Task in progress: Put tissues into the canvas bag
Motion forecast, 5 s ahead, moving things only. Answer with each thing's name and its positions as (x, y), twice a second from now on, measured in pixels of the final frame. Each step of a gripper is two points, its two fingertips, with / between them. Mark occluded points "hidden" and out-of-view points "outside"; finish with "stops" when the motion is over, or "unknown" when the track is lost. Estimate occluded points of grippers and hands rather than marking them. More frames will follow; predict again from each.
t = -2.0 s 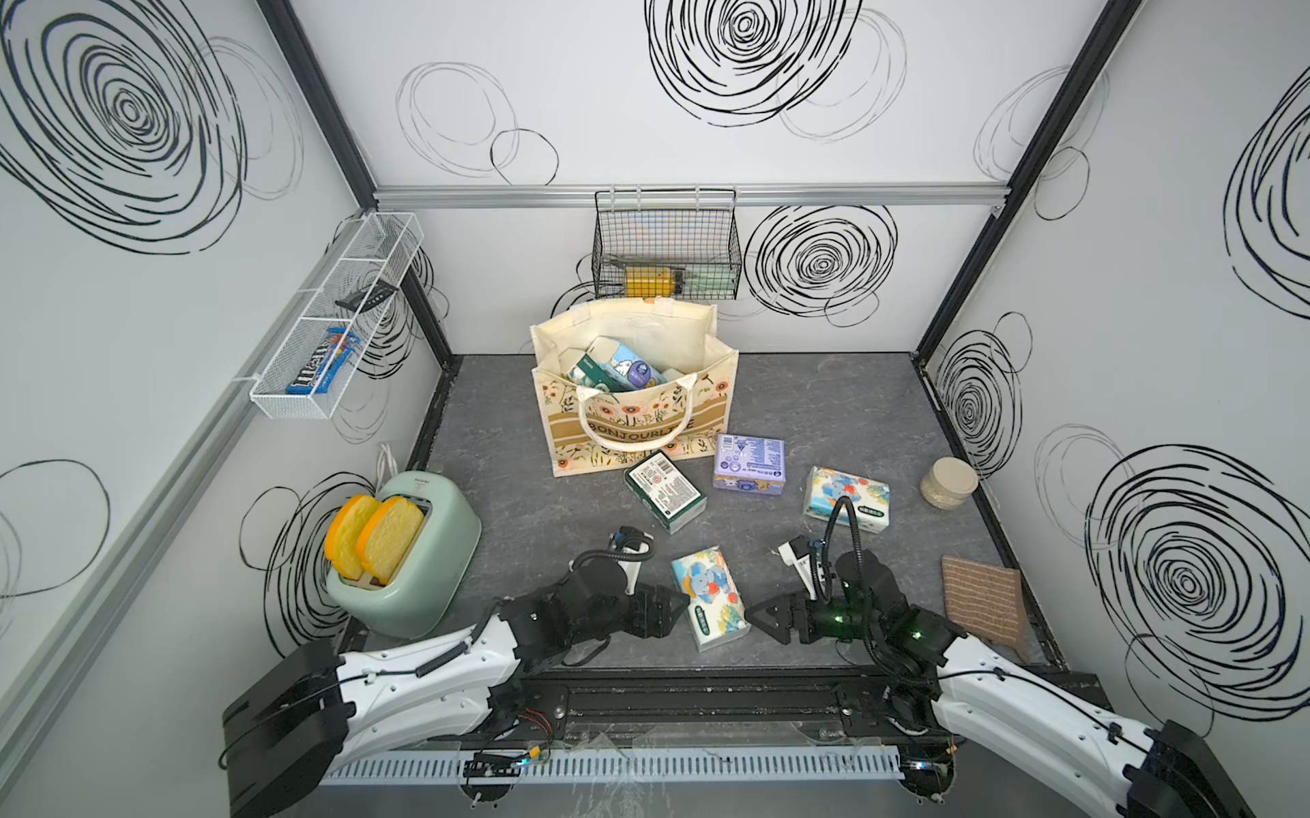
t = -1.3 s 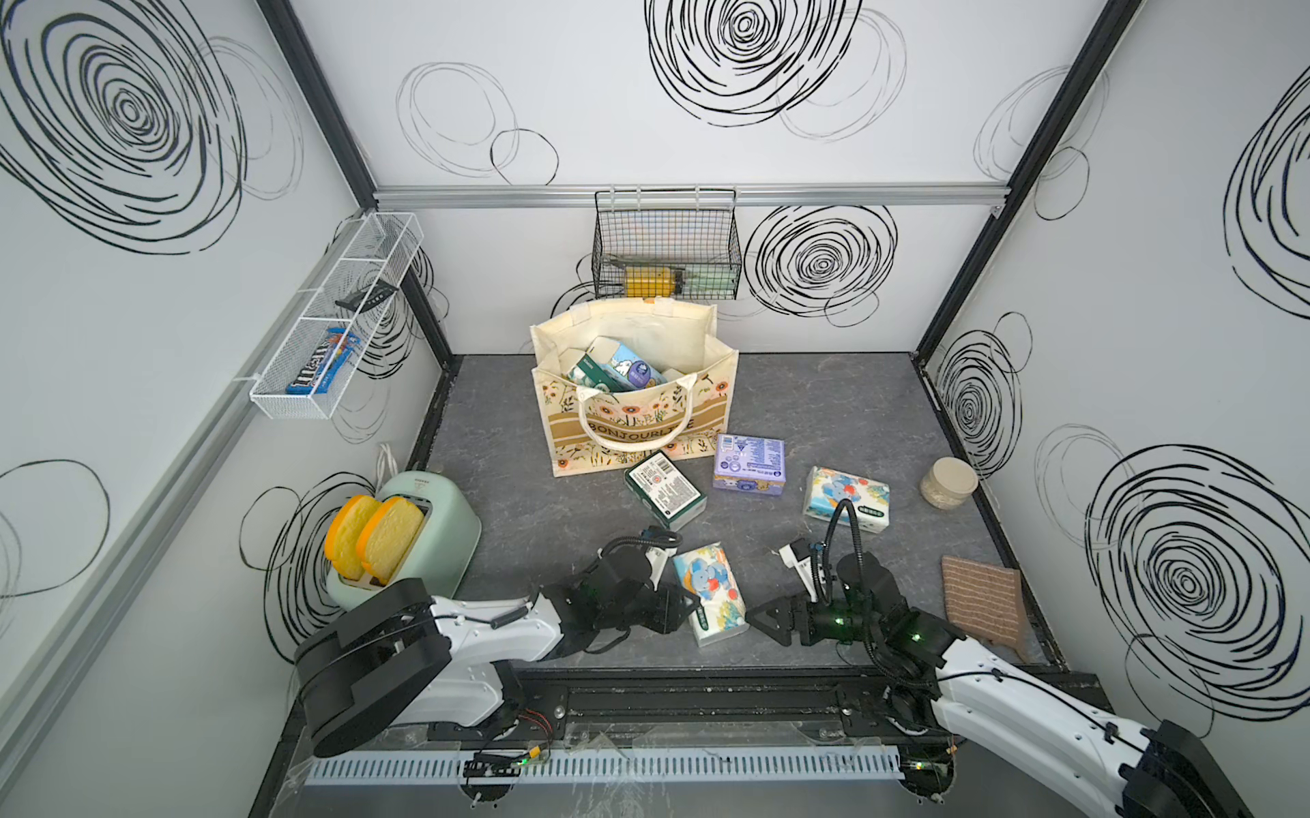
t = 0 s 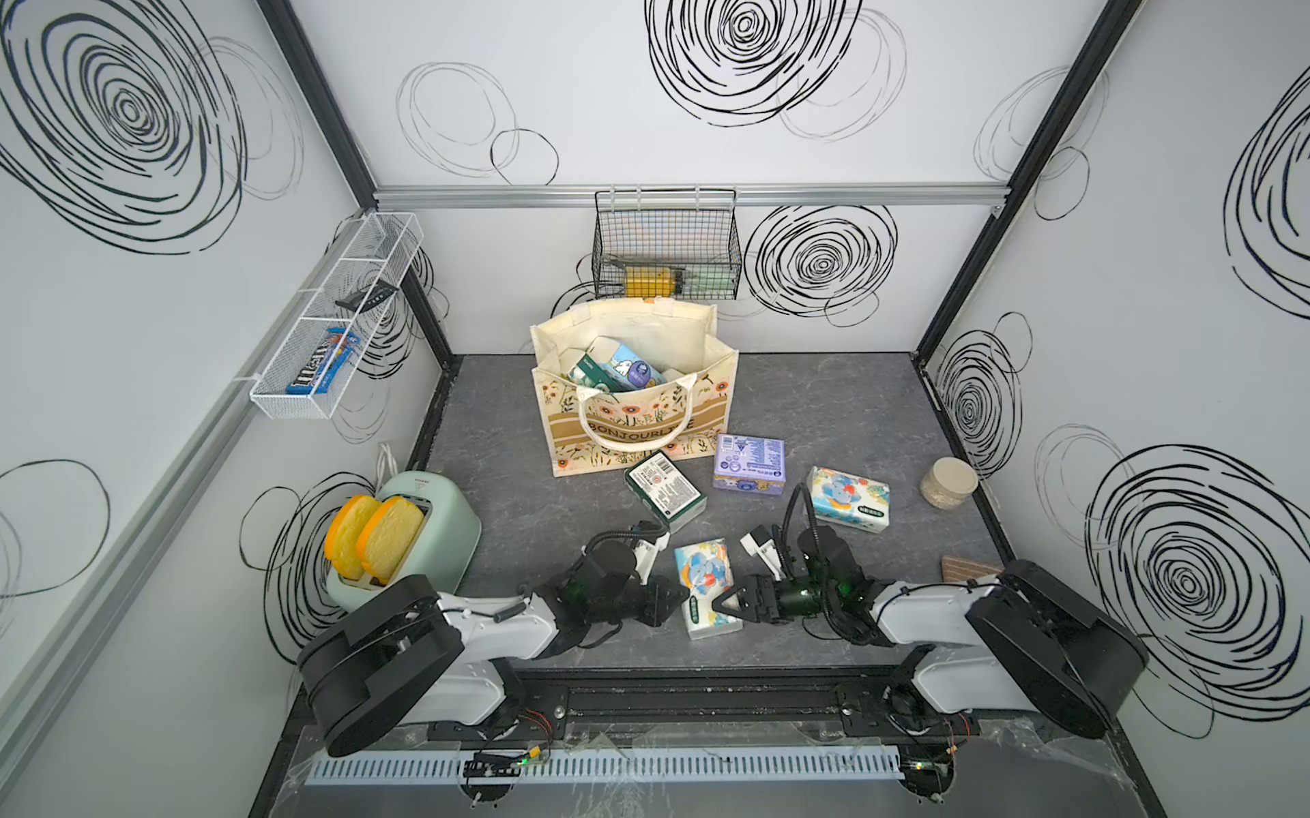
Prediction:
colorful tissue pack: (708, 589) (704, 574) (704, 553) (701, 503) (688, 342) (628, 288) (589, 333) hidden hidden hidden hidden
robot's left gripper: (681, 591)/(688, 593) (677, 588)/(685, 590) (659, 573)/(696, 584) (566, 504)/(605, 526) (503, 519)/(547, 534) stops
robot's right gripper: (713, 607)/(732, 611) (694, 607)/(711, 612) (696, 604)/(708, 607) (705, 532)/(715, 532) (680, 375)/(693, 372) (622, 322)/(642, 313) (585, 348)/(610, 337) (590, 349)/(619, 337) (597, 350)/(615, 341) (580, 352)/(583, 350) (581, 355)/(582, 355)

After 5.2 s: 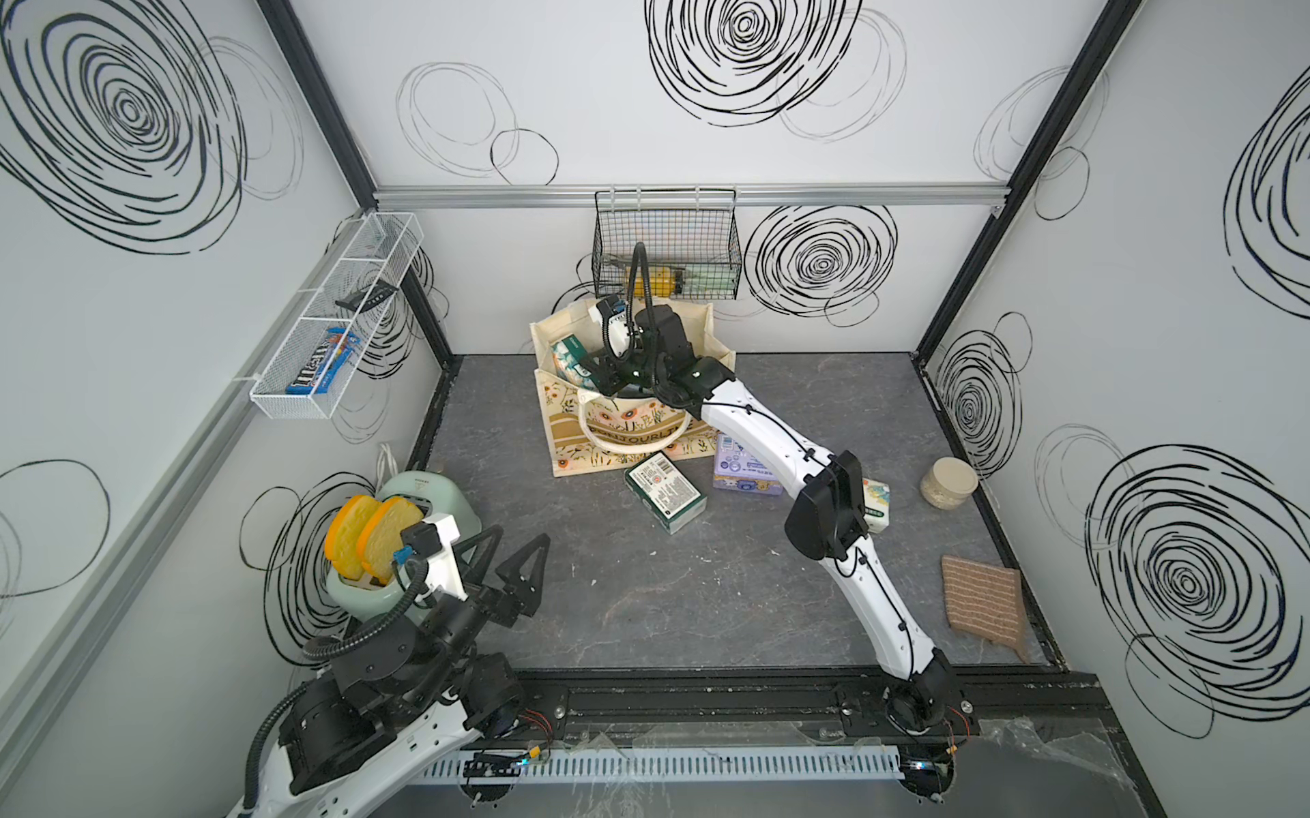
green and white tissue pack: (665, 491) (665, 491) (665, 491) (665, 491) (665, 491) (657, 501) (655, 503) (655, 505) (661, 509) (683, 535) (696, 569)
robot's left gripper: (502, 527)/(548, 535) (501, 527)/(547, 534) (516, 516)/(565, 523) (611, 528)/(653, 528) (620, 510)/(653, 496) (633, 522)/(661, 511) (629, 529)/(658, 518) (619, 511)/(652, 498) (649, 538)/(676, 529) (669, 570)/(696, 567) (631, 563)/(662, 560)
robot's right gripper: (583, 357)/(584, 356) (644, 306)/(656, 299) (744, 453)/(782, 437) (696, 490)/(725, 483) (663, 480)/(691, 471) (672, 566)/(699, 549) (693, 539)/(720, 529) (654, 505)/(679, 501) (668, 533)/(691, 532) (692, 559)/(712, 552) (729, 569)/(750, 557)

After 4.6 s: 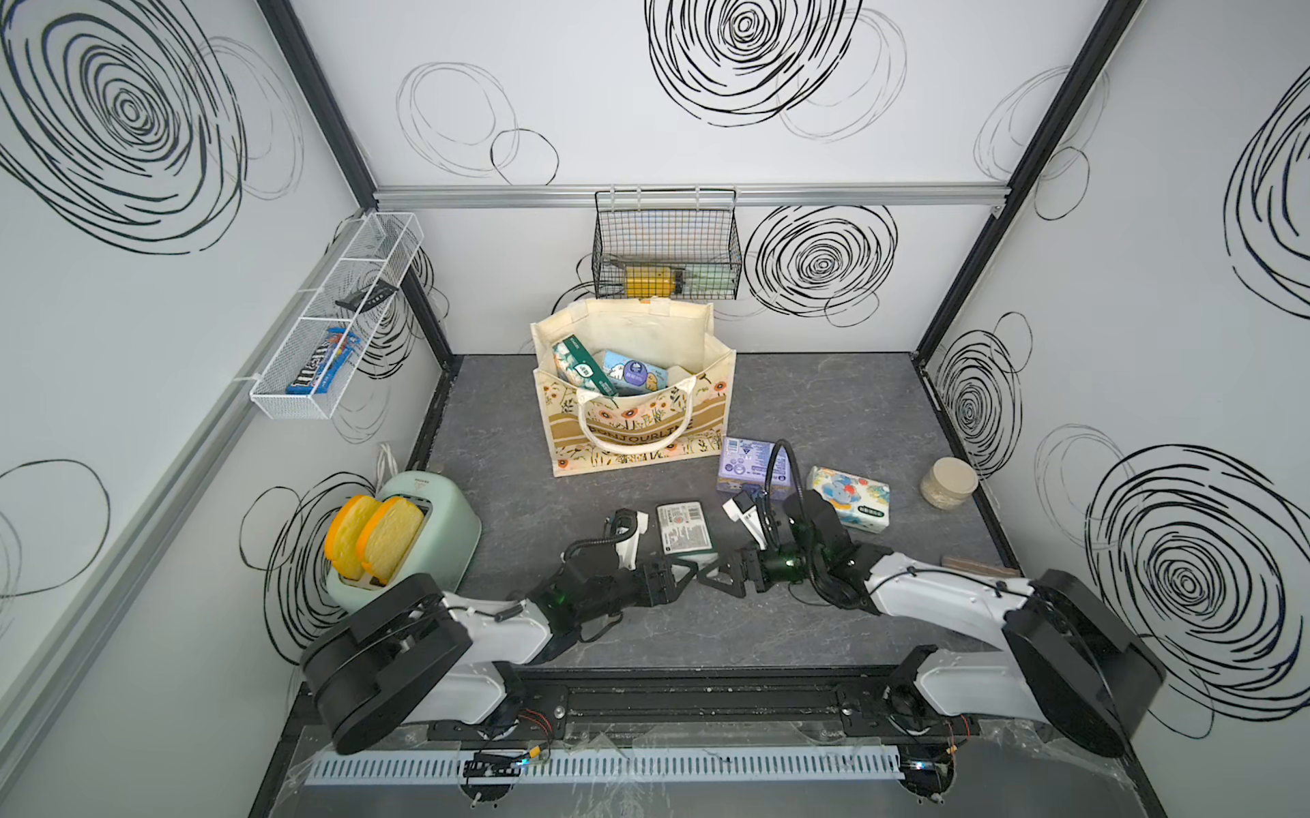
green and white tissue pack: (688, 540) (696, 569) (697, 569) (700, 568) (699, 567) (698, 565) (696, 564) (694, 561) (698, 560) (713, 494) (679, 382)
robot's left gripper: (670, 570)/(697, 568) (622, 561)/(654, 556) (662, 566)/(689, 570) (671, 564)/(688, 568) (676, 564)/(680, 565) (673, 562)/(676, 563) (671, 562)/(674, 563) (672, 564)/(674, 564) (654, 564)/(682, 569) (593, 488)/(626, 504) (548, 506)/(588, 530)
robot's right gripper: (698, 578)/(717, 568) (733, 565)/(756, 557) (742, 599)/(764, 603) (741, 592)/(762, 596) (738, 593)/(757, 601) (721, 582)/(741, 592) (700, 569)/(716, 580) (686, 561)/(701, 573) (689, 564)/(699, 571) (704, 504)/(714, 506) (689, 353)/(700, 352)

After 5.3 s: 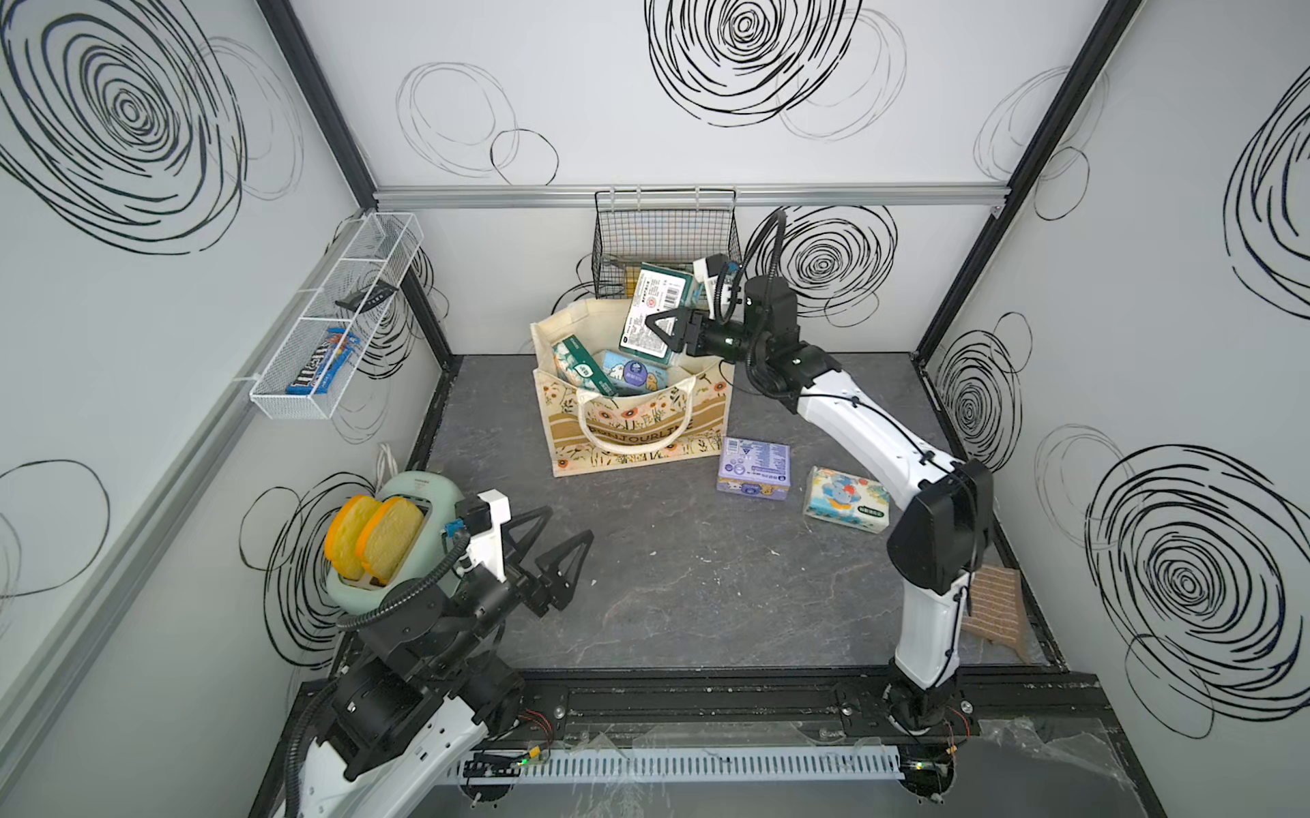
colorful tissue pack: (847, 499) (847, 499) (847, 499) (847, 499) (847, 499) (837, 507) (799, 536) (755, 573) stops
robot's right gripper: (649, 317)/(667, 318) (643, 324)/(675, 323) (775, 365)/(803, 367) (843, 449)/(875, 481) (868, 462)/(901, 500) (851, 451)/(884, 486) (788, 528)/(826, 554) (781, 541)/(816, 565) (768, 496)/(810, 509) (769, 448)/(810, 464) (722, 438)/(762, 446)

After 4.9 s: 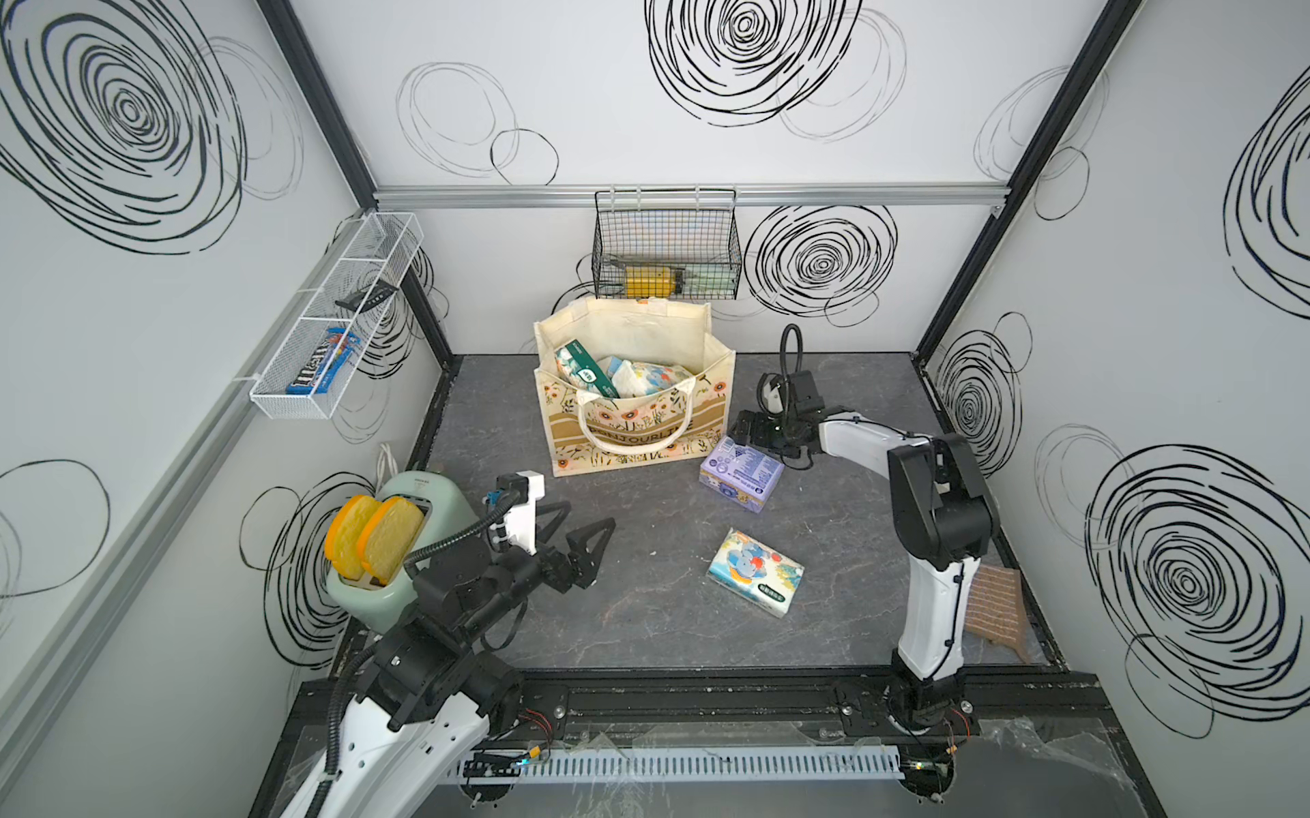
colorful tissue pack: (755, 573) (760, 594) (764, 615) (766, 624) (766, 624) (766, 624) (766, 624) (766, 624) (751, 624) (707, 605) (695, 600)
purple tissue pack: (741, 472) (750, 507) (760, 542) stops
robot's left gripper: (571, 504)/(614, 521) (570, 503)/(613, 521) (568, 502)/(611, 517) (567, 503)/(611, 517) (581, 509)/(620, 514) (629, 560)/(663, 561) (697, 598)/(738, 616) (705, 603)/(745, 619) (707, 602)/(736, 610) (673, 562)/(702, 567) (632, 588)/(661, 592)
robot's right gripper: (731, 432)/(770, 442) (747, 503)/(790, 507) (787, 486)/(830, 488) (799, 490)/(842, 493) (787, 486)/(827, 495) (789, 511)/(828, 520) (780, 550)/(816, 562) (783, 590)/(822, 616) (753, 605)/(787, 629) (714, 584)/(751, 607) (716, 579)/(749, 596)

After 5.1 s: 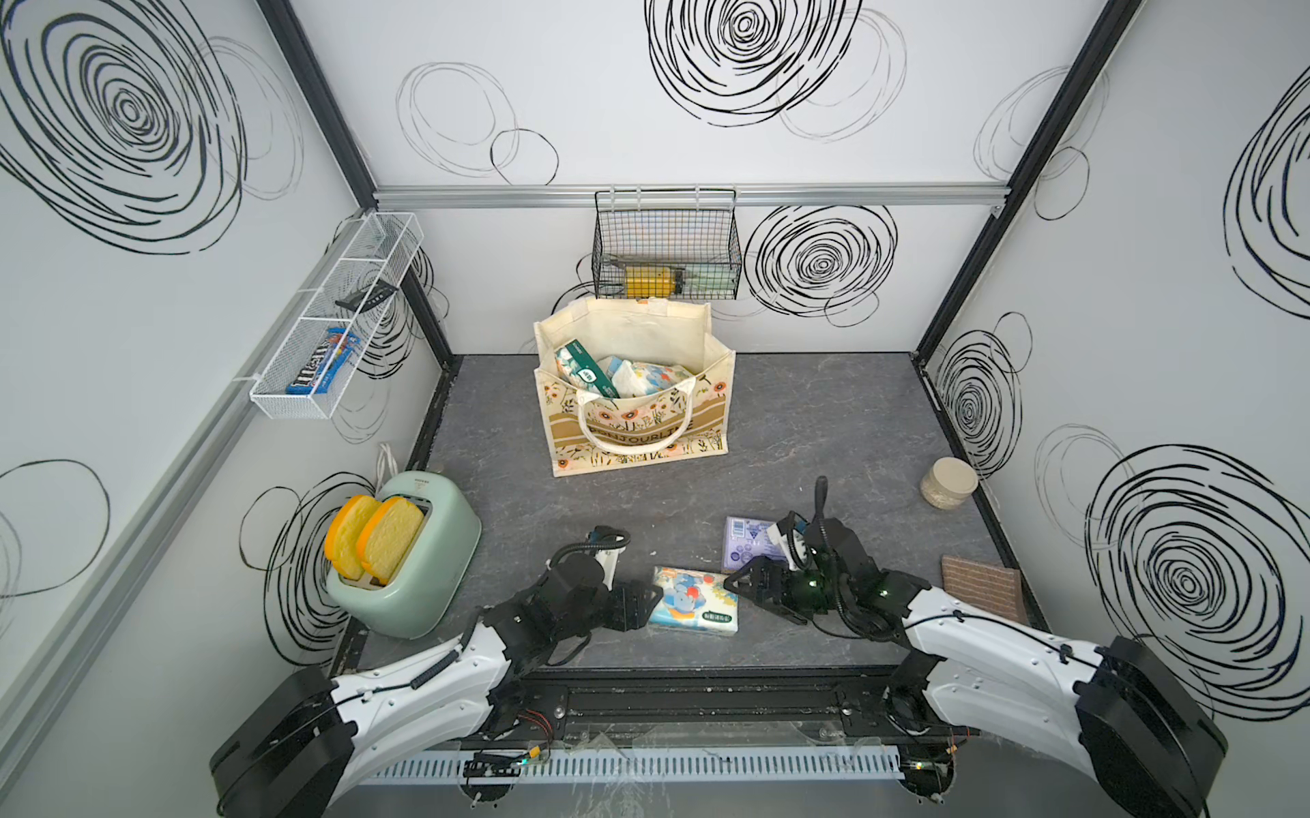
colorful tissue pack: (694, 599) (695, 599) (696, 599) (695, 598) (694, 596) (695, 595) (697, 595) (699, 595) (704, 566) (694, 447) (680, 356)
robot's left gripper: (633, 588)/(662, 592) (651, 588)/(667, 590) (657, 589)/(659, 589) (658, 589)/(659, 589) (658, 588)/(659, 589) (655, 592)/(656, 592) (661, 603)/(662, 603) (658, 604)/(665, 606) (628, 528)/(663, 543) (556, 499)/(604, 526) (532, 501)/(582, 527)
robot's right gripper: (725, 585)/(755, 602) (733, 602)/(757, 618) (729, 603)/(752, 619) (721, 605)/(743, 620) (710, 603)/(731, 616) (710, 594)/(725, 603) (698, 600)/(715, 607) (703, 601)/(713, 605) (703, 583)/(712, 586) (721, 425)/(727, 426) (663, 327)/(673, 334)

